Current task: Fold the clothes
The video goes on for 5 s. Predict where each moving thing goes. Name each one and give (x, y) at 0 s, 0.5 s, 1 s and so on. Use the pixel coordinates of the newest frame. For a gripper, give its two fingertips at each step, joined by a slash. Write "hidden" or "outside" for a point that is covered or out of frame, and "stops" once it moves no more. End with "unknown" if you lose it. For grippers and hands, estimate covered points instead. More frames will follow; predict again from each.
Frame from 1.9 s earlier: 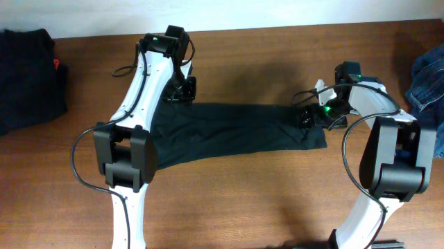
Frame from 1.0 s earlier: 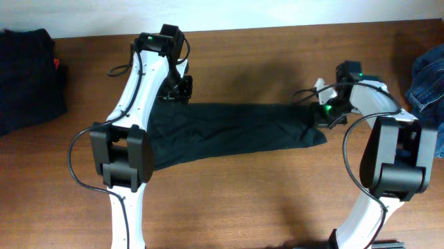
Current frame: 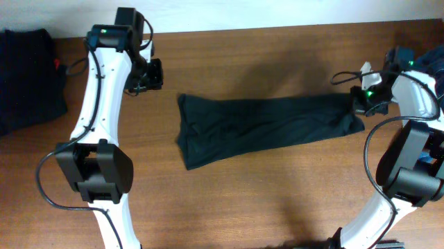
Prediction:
dark green garment: (259, 126) (256, 126) (241, 128) (231, 130) (225, 131) stops
robot's left gripper: (146, 91)/(158, 88) (131, 91)/(143, 88) (130, 91)/(142, 88) (130, 91)/(142, 88) (130, 92)/(142, 89) (127, 94)/(139, 90) (142, 90)/(150, 88) (198, 97)/(198, 97) (211, 101)/(211, 101) (210, 108)/(210, 108) (205, 121)/(205, 121)
robot's right gripper: (349, 109)/(349, 109) (321, 96)/(322, 97) (266, 102)/(266, 102) (234, 109)/(234, 109) (207, 115)/(207, 115) (192, 120)/(218, 109) (209, 119)/(232, 111) (246, 107)/(246, 107) (251, 117)/(252, 117) (255, 120)/(255, 120) (254, 120)/(254, 120)

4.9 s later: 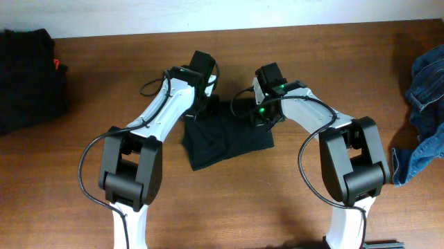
robot's left gripper: (207, 115)/(207, 115) (195, 140)/(195, 140) (193, 125)/(193, 125) (193, 132)/(194, 132) (182, 104)/(202, 114) (182, 108)/(195, 119) (178, 112)/(188, 121) (183, 117)/(193, 130) (184, 123)/(184, 123) (182, 102)/(188, 110) (180, 84)/(202, 104)
robot's right gripper: (254, 120)/(254, 120) (254, 119)/(254, 119) (254, 119)/(254, 119) (254, 118)/(254, 118) (254, 119)/(254, 119) (265, 120)/(277, 119) (286, 112)/(299, 114) (286, 112)/(300, 114) (287, 113)/(301, 114) (288, 113)/(302, 114) (299, 111)/(320, 115)

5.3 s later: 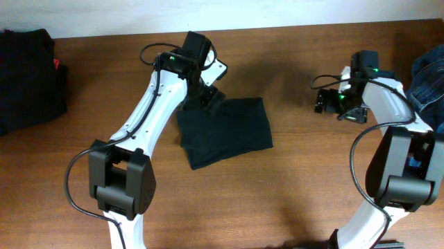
dark green garment: (225, 131) (225, 131) (225, 131) (225, 131) (228, 131) (223, 127) (216, 125) (213, 124) (215, 123) (220, 122) (226, 122)
robot's left gripper: (192, 91)/(216, 107) (172, 107)/(203, 107) (180, 130)/(207, 128) (190, 129)/(209, 127) (198, 130)/(203, 129) (198, 121)/(198, 121) (189, 114)/(191, 114) (177, 128)/(198, 128) (181, 124)/(202, 122) (191, 125)/(209, 123) (199, 125)/(206, 124)
robot's right gripper: (316, 110)/(345, 117) (324, 110)/(354, 119) (330, 112)/(361, 120) stops

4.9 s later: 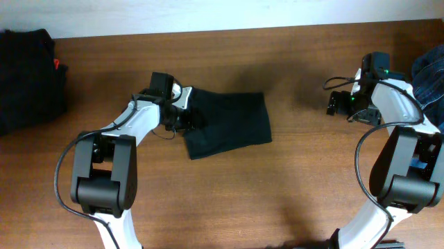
dark green garment: (225, 122) (233, 121) (234, 120) (205, 111) (189, 100) (142, 83) (108, 80) (38, 97) (29, 104) (22, 105) (23, 91)
robot's left gripper: (195, 125)/(208, 123) (204, 124)/(213, 123) (209, 125)/(209, 124) (179, 105)/(180, 105) (165, 93)/(166, 93) (130, 72)/(131, 72) (91, 67)/(92, 67) (23, 80)/(25, 79) outside/(1, 98) (0, 94)/(1, 93) outside

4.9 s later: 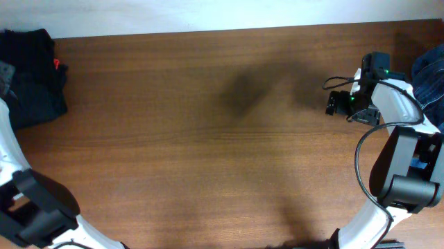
dark green garment: (24, 95) (19, 75) (18, 75) (12, 105) (18, 161) (27, 192) hidden hidden hidden hidden hidden

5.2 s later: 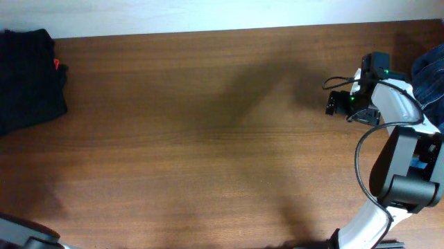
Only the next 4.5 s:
dark green garment: hidden hidden (5, 99) (10, 95) (75, 64) (182, 54) (204, 74) (203, 99) (196, 105) (189, 105)
robot's left gripper: outside outside outside outside (57, 52)/(58, 52) (177, 37)/(178, 38) (218, 75)/(219, 75) (180, 92)/(181, 92) (157, 109)/(172, 109) (124, 97)/(156, 94)

